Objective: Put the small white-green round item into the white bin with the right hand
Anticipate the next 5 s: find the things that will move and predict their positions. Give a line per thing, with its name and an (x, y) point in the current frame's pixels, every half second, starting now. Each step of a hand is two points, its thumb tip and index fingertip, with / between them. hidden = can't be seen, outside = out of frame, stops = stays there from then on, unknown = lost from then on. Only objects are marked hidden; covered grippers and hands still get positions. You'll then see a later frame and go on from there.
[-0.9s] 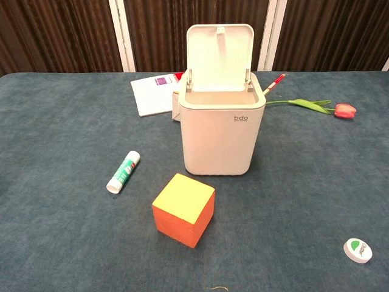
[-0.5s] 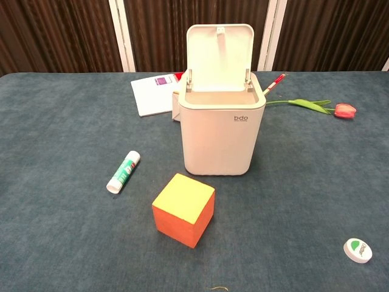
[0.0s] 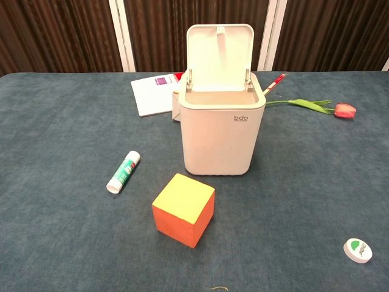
small white-green bottle cap: (358, 251) (358, 251) (358, 251) (358, 251) (358, 251) (358, 251) (358, 251) (355, 248) (354, 226) (359, 129) (300, 79)
right robot hand: outside outside (388, 218)/(386, 180) (388, 259)/(384, 223) (387, 261)/(358, 225) (377, 264)/(344, 229) (370, 263)/(347, 235) (364, 260)/(346, 237) (362, 238)/(346, 215) (364, 143)/(353, 117) (304, 92)/(296, 68)

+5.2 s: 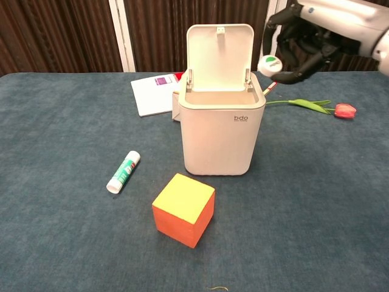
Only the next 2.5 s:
small white-green bottle cap: (270, 66) (238, 76) hidden hidden hidden hidden
right robot hand: (273, 78)/(266, 54) (239, 86)/(235, 66) (243, 95)/(229, 55) (287, 71)/(269, 17) outside outside

